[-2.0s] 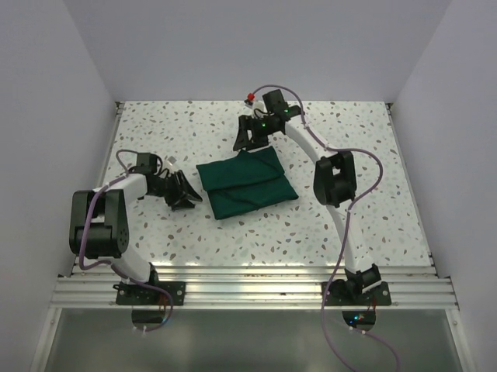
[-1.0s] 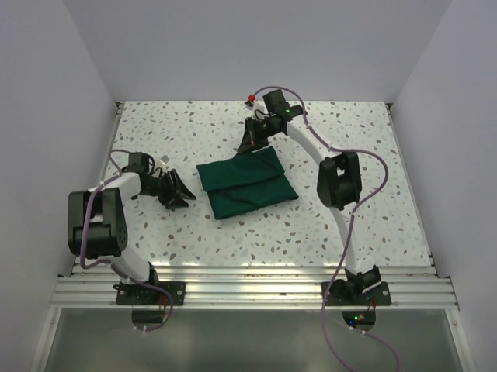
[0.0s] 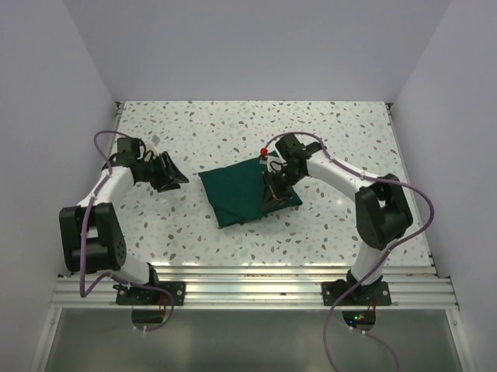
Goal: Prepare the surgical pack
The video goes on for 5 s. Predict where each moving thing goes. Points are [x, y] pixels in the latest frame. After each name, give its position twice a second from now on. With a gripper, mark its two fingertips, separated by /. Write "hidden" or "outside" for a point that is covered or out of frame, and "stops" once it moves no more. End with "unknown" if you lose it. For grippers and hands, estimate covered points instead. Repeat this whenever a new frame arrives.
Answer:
robot's left gripper: [180, 185]/[188, 180] [201, 176]/[210, 173] [221, 169]/[234, 171] [243, 193]/[255, 204] [238, 212]/[249, 227] [235, 207]/[244, 221] [239, 213]/[246, 224] [245, 212]/[245, 213] [247, 207]/[248, 208] stops
robot's right gripper: [262, 212]/[262, 212] [266, 227]/[273, 227] [266, 209]/[283, 214] [294, 210]/[313, 222] [290, 211]/[307, 226] [285, 207]/[302, 222] [275, 204]/[292, 220] [272, 205]/[277, 210] [270, 207]/[271, 207] [266, 206]/[266, 206] [264, 201]/[264, 201]

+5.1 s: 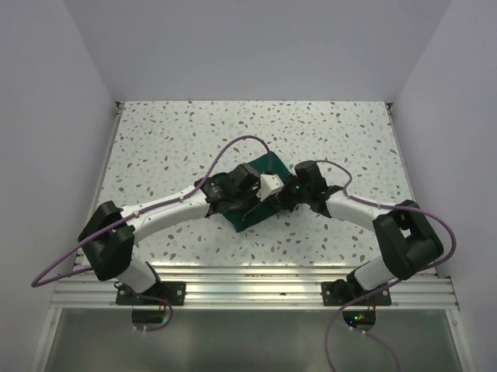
robot's left gripper: [250, 208]/[251, 209] [251, 208]/[251, 209] [252, 207]/[253, 208] [253, 208]/[254, 209] [255, 209]/[256, 210] [253, 214]/[262, 228] [259, 208]/[269, 220] [260, 212]/[262, 214] [262, 214]/[264, 216] [262, 214]/[264, 216] [262, 215]/[266, 220]
robot's right gripper: [264, 201]/[264, 201] [272, 206]/[272, 206] [274, 213]/[274, 213] [269, 206]/[269, 206] [263, 199]/[263, 199] [268, 206]/[268, 206] [269, 207]/[269, 207] [290, 198]/[293, 203] [280, 183]/[293, 198] [282, 193]/[289, 201] [290, 200]/[290, 200]

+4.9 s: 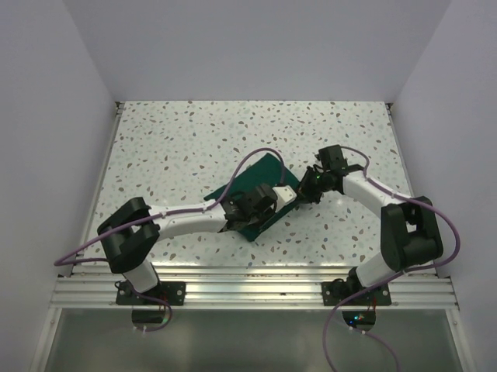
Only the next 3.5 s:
robot's left gripper: [263, 215]/[266, 219] [266, 222]/[273, 232] [277, 217]/[280, 220] [275, 225]/[277, 228] [272, 226]/[274, 229] [265, 235]/[268, 238] [262, 231]/[264, 233] [253, 222]/[259, 228]
robot's right gripper: [289, 200]/[290, 200] [288, 200]/[299, 208] [288, 179]/[293, 182] [286, 199]/[286, 199] [286, 194]/[286, 194] [286, 192]/[286, 192] [286, 199]/[286, 199] [287, 194]/[289, 195]

